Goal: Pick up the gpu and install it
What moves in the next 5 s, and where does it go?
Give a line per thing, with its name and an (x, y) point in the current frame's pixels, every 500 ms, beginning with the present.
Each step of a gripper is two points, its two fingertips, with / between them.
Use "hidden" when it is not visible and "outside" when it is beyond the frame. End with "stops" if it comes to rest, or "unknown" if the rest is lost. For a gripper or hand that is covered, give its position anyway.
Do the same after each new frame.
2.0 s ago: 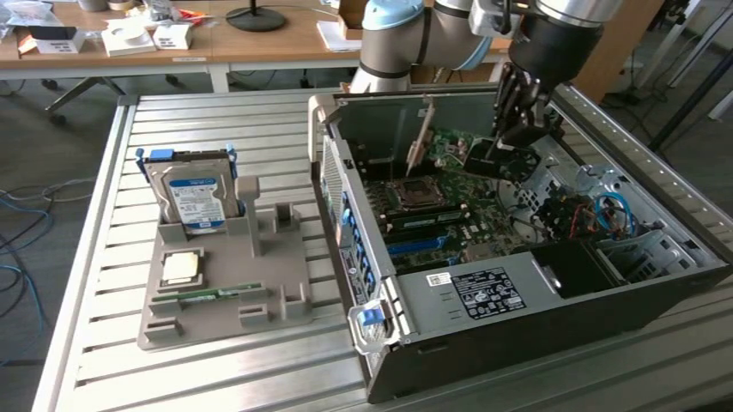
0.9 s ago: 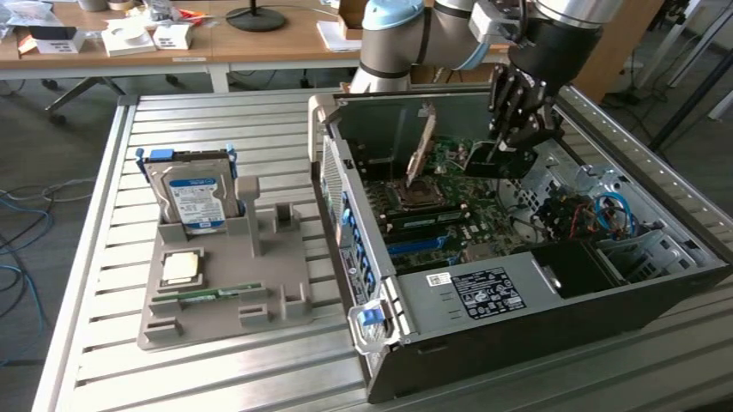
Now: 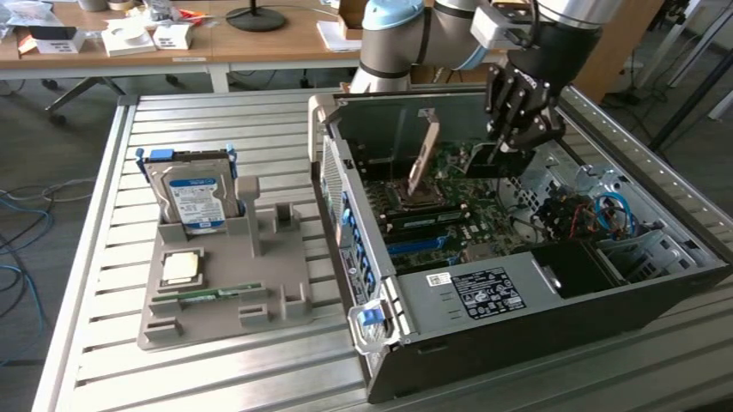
graphics card with metal bracket: (473, 159) (472, 161) (471, 163) (469, 165) (466, 169) (463, 172) (460, 175) (459, 176) (457, 177) stops
gripper: (490, 151)/(495, 159) (489, 151)/(495, 159) (487, 152)/(493, 160) (484, 155)/(491, 163) (482, 157)/(488, 165) (477, 161)/(483, 169) (475, 163)/(481, 171) (475, 164)/(481, 172) stops

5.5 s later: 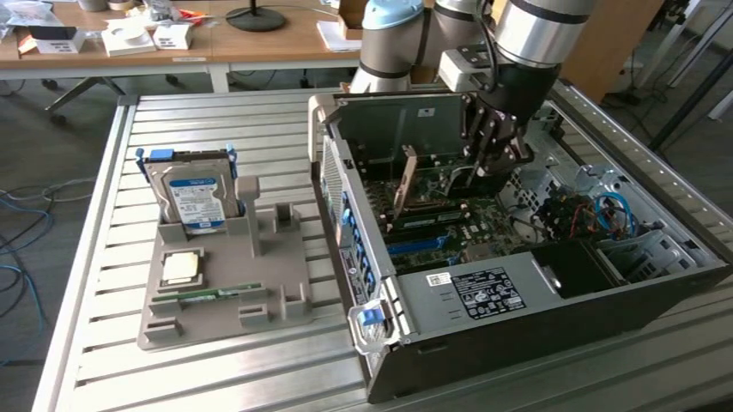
graphics card with metal bracket: (452, 183) (451, 185) (451, 186) (450, 191) (450, 194) (449, 198) (447, 201) (446, 204) (444, 206) stops
gripper: (469, 173)/(474, 181) (468, 174)/(473, 183) (467, 175)/(473, 183) (467, 179)/(472, 187) (467, 182)/(473, 190) (466, 185)/(471, 194) (464, 189)/(469, 197) (462, 192)/(467, 201) (460, 195)/(465, 204) stops

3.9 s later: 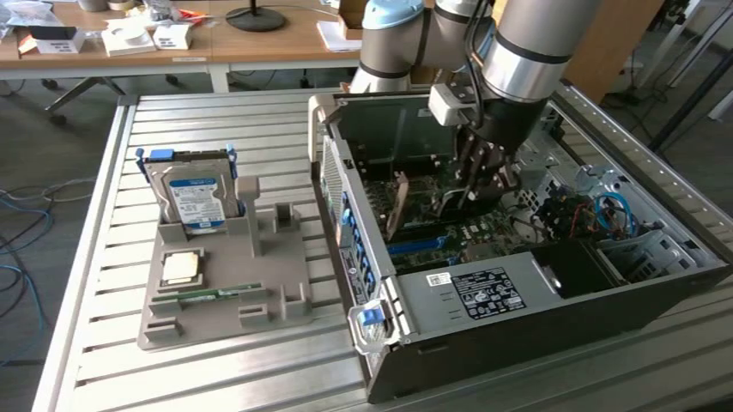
graphics card with metal bracket: (444, 206) (443, 207) (443, 209) (441, 210) (439, 212) (437, 214) (435, 215) (434, 217) stops
gripper: (461, 195)/(466, 203) (459, 197)/(464, 206) (459, 198)/(464, 206) (457, 198)/(462, 207) (455, 200)/(459, 208) (452, 203)/(457, 212) (449, 206)/(454, 214) (447, 208)/(452, 217) stops

